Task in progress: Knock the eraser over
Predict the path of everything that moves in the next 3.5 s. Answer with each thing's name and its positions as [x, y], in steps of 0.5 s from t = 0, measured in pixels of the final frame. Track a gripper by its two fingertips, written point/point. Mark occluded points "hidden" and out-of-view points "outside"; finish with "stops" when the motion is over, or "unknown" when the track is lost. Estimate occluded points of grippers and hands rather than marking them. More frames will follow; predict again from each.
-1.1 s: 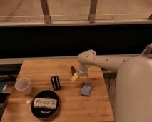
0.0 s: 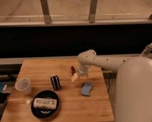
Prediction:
black eraser with white stripes: [56, 83] [56, 83] [56, 83] [56, 83] [56, 83] [56, 82] [56, 80] [56, 79]
robot's right gripper: [72, 82]/[84, 77] [73, 82]/[84, 78] [76, 81]/[80, 79] [74, 83]/[75, 82] [67, 88]/[68, 87] [61, 89]/[62, 88] [57, 85]/[57, 84] [55, 75]/[56, 74]

